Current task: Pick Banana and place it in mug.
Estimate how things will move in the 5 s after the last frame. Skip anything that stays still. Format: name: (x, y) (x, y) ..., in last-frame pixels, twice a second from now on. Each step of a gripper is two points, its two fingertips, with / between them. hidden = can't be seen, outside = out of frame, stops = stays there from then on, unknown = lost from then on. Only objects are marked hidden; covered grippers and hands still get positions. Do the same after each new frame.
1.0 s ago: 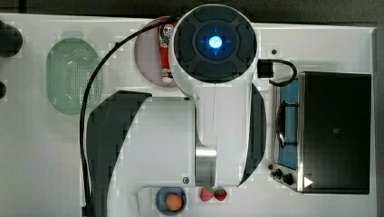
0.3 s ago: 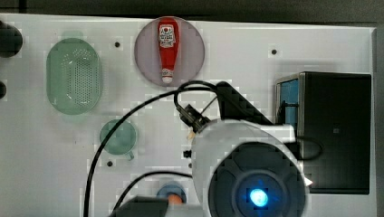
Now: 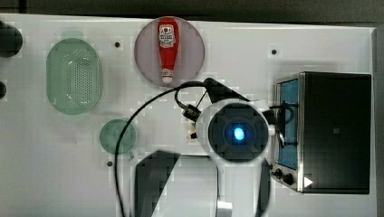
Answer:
peeled yellow banana: (197, 129) (197, 129) (197, 129) (196, 129) (198, 129) (202, 128) (180, 113) (138, 136) (117, 141) hidden (142, 106)
gripper: (228, 135)/(197, 116) (218, 133)/(191, 136) (214, 128)/(191, 136) (206, 128)/(193, 134) (207, 132)/(197, 137) (213, 130)/(201, 135) (196, 126)/(180, 132) (140, 147)/(125, 150) (114, 139)/(100, 141) (132, 135)/(115, 136) (140, 133)/(112, 133)

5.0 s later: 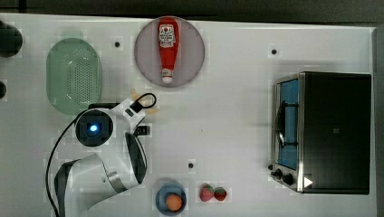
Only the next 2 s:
peeled yellow banana: (142, 106) hidden (134, 112) stops
gripper: (140, 131)/(113, 132) (154, 120)/(121, 116) (209, 127)/(170, 113) (260, 144)/(227, 115) (251, 147)/(221, 115)

